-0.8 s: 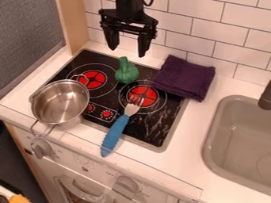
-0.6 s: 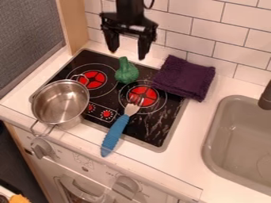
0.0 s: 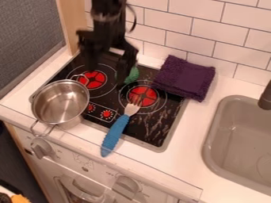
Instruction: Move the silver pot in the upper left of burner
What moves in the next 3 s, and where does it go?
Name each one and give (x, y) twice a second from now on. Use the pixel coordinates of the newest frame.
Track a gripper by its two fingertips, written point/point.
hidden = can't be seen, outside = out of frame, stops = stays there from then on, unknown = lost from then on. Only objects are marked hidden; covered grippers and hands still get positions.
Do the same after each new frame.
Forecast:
silver pot: (61, 105) (60, 104) (60, 102) (59, 100) (57, 80) (57, 62) (64, 64)
black gripper: (91, 73)/(120, 85) (77, 99)/(104, 109) (77, 106)/(94, 113) (77, 113)/(85, 117) (75, 90)/(81, 93) (75, 67)/(82, 70) (83, 69)/(89, 72)

